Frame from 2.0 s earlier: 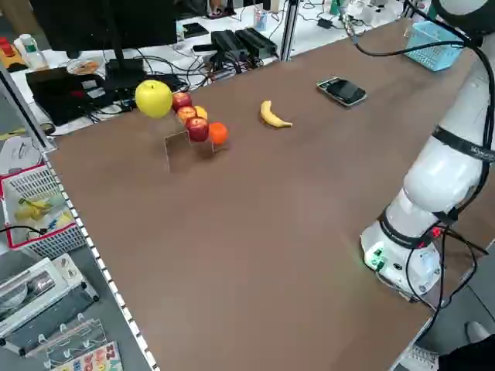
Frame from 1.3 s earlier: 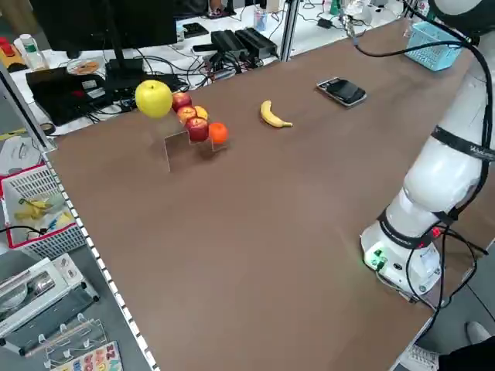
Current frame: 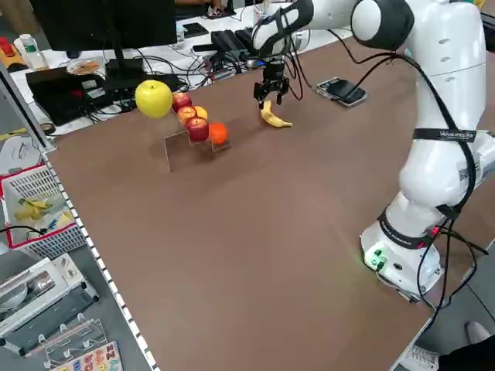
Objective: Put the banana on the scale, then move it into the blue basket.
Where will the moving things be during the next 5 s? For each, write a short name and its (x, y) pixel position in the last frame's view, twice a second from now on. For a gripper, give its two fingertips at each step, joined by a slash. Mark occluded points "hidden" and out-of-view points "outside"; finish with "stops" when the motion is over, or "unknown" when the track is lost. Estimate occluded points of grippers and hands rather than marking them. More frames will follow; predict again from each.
yellow banana: (273, 117) (273, 117) (274, 115) (285, 104) (319, 83) (339, 77) (347, 81) (347, 86) stops
black robot gripper: (261, 107)/(279, 104) (262, 116)/(277, 110) (264, 120)/(276, 113) (275, 107)/(283, 100) (313, 86)/(320, 79) (336, 81)/(342, 74) (345, 86)/(351, 79) (344, 94)/(352, 84) (327, 79)/(335, 70) (305, 59)/(314, 51) (284, 40)/(293, 32)

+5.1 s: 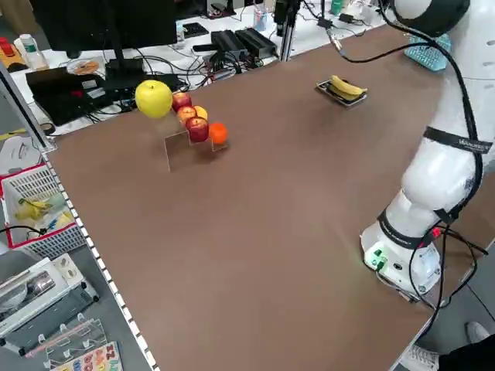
yellow banana: (346, 87) (346, 87) (346, 87) (346, 87) (345, 87) (358, 77) (394, 54) (429, 30) (444, 26) (444, 32) hidden
black robot gripper: (279, 36)/(289, 28) (308, 57)/(317, 49) (337, 78)/(345, 71) (340, 86)/(348, 78) (337, 91)/(345, 81) (336, 94)/(343, 83) outside outside outside outside outside

